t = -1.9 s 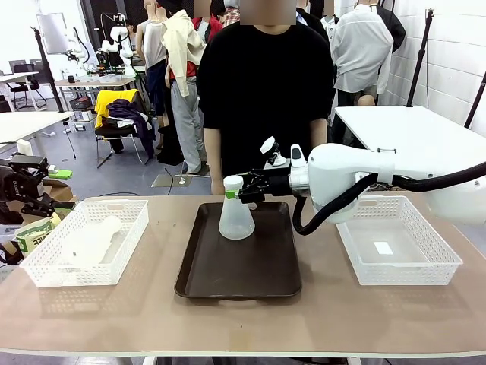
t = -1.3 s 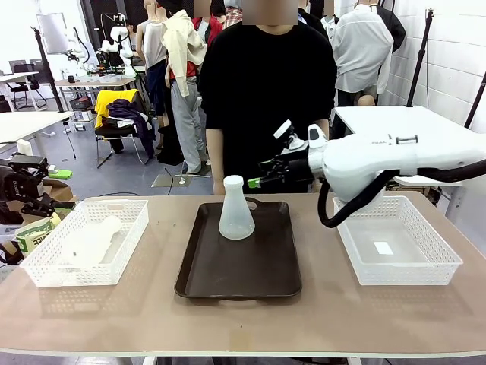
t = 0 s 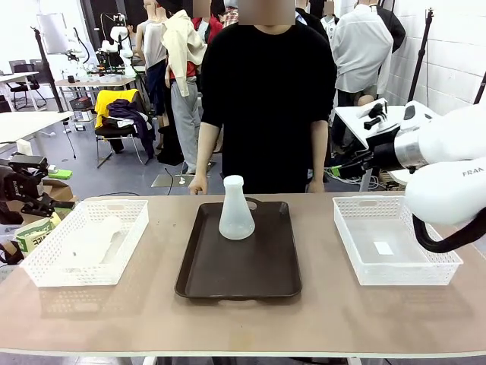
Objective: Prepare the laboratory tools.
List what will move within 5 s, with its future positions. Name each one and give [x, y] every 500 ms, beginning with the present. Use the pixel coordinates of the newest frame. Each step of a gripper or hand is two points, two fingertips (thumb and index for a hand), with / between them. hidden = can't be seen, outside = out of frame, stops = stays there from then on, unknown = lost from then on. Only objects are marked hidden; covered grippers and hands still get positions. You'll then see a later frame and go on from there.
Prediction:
hand on the left: [205, 193]/[195, 195] [177, 172]/[163, 172] [154, 171]/[127, 180] [150, 176]/[123, 188] [145, 177]/[120, 190] [143, 177]/[119, 190] [146, 178]/[124, 191] [148, 178]/[127, 192] [150, 178]/[129, 192] [172, 179]/[157, 190] [195, 179]/[186, 187]
hand on the right: [308, 192]/[314, 199] [315, 192]/[319, 199] [322, 191]/[326, 198] [319, 191]/[323, 198] [313, 192]/[318, 199] stops
robot's left gripper: [70, 178]/[74, 206] [70, 178]/[74, 206] [70, 178]/[74, 206] [70, 178]/[74, 206] [71, 178]/[74, 205] [87, 161]/[76, 170] [111, 206]/[91, 199] [115, 218]/[93, 211] [120, 218]/[94, 213] [121, 220]/[95, 215] [122, 224]/[96, 219]

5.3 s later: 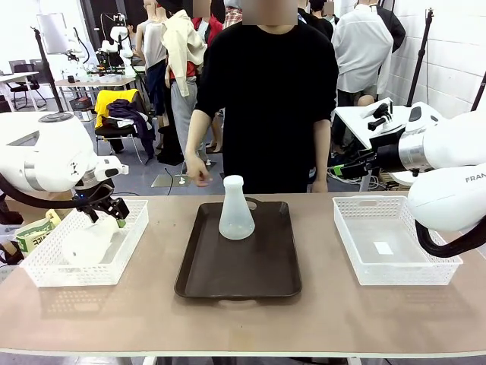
hand on the left: [209, 179]/[203, 186] [215, 185]/[209, 191] [220, 191]/[215, 197] [224, 195]/[219, 201] [224, 195]/[219, 201] [224, 195]/[219, 201] [224, 195]/[219, 201] [224, 195]/[219, 201] [225, 195]/[219, 201] [225, 195]/[220, 201] [228, 194]/[223, 200]
hand on the right: [312, 192]/[317, 199] [312, 192]/[316, 199] [312, 192]/[316, 199] [311, 192]/[316, 199] [311, 192]/[316, 199] [311, 192]/[316, 199] [311, 192]/[316, 199] [312, 192]/[316, 199] [312, 192]/[317, 199] [302, 171]/[304, 177] [287, 160]/[288, 170]

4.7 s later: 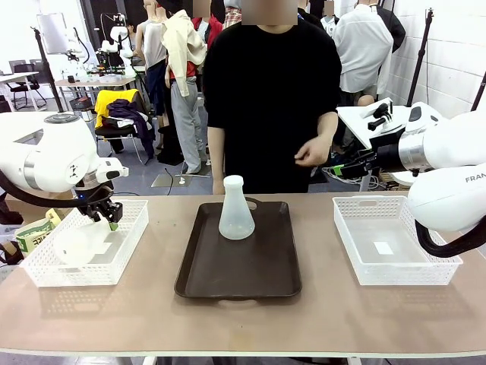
large translucent plastic conical flask: [81, 243] [81, 241] [84, 239] [88, 237] [94, 233] [113, 220] [120, 212] [118, 211] [119, 213] stops
hand on the right: [295, 157]/[296, 163] [281, 162]/[282, 174] [279, 171]/[280, 186] [281, 180]/[281, 197] [282, 188]/[282, 206] [281, 187]/[281, 206] [280, 187]/[279, 206] [279, 186]/[277, 205] [280, 186]/[279, 205] stops
robot's left gripper: [114, 229]/[99, 225] [112, 226]/[98, 222] [112, 227]/[97, 223] [112, 225]/[98, 221] [117, 204]/[103, 201] [113, 181]/[104, 179] [107, 177]/[107, 177] [118, 190]/[117, 190] [137, 195]/[129, 189] [138, 197]/[126, 184] [148, 199]/[134, 186]

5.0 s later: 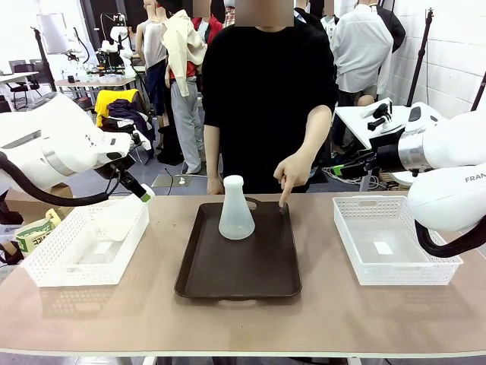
large translucent plastic conical flask: [121, 215] [121, 215] [121, 215] [120, 214] [112, 204] [107, 181] [112, 178] [116, 187] [161, 207] [199, 221] [217, 226]
hand on the left: [223, 192]/[218, 198] [223, 192]/[218, 198] [223, 192]/[218, 198] [222, 192]/[217, 198] [222, 192]/[217, 198] [222, 192]/[217, 198] [222, 192]/[217, 198] [222, 192]/[217, 198] [221, 192]/[215, 198] [216, 192]/[211, 199] [210, 192]/[205, 199]
hand on the right: [283, 187]/[281, 206] [283, 187]/[283, 205] [284, 188]/[283, 206] [282, 187]/[280, 205] [281, 187]/[280, 206] [280, 187]/[278, 207] [279, 186]/[277, 205] [279, 185]/[277, 203] [281, 185]/[280, 202] [291, 179]/[289, 183] [304, 192]/[309, 198]
robot's left gripper: [148, 199]/[134, 186] [151, 204]/[137, 191] [152, 200]/[139, 190] [151, 200]/[142, 193] [146, 191]/[137, 183] [137, 162]/[127, 155] [138, 140]/[143, 134] [141, 162]/[148, 156] [170, 176]/[177, 165] [208, 211]/[217, 194] [223, 206]/[228, 192]

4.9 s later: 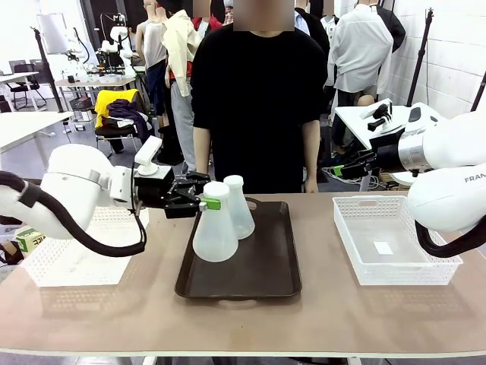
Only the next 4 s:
large translucent plastic conical flask: [216, 224] [224, 233] [218, 246] [219, 255] [216, 255] stops
hand on the left: [210, 192]/[205, 198] [210, 193]/[206, 200] [215, 192]/[210, 199] [214, 192]/[209, 200] [213, 193]/[207, 201] [211, 194]/[205, 202] [210, 194]/[205, 202] [213, 194]/[207, 202] [219, 193]/[214, 200]
robot's left gripper: [220, 205]/[226, 190] [229, 214]/[235, 201] [224, 228]/[233, 214] [218, 229]/[231, 210] [206, 241]/[224, 219] [199, 247]/[218, 225] stops

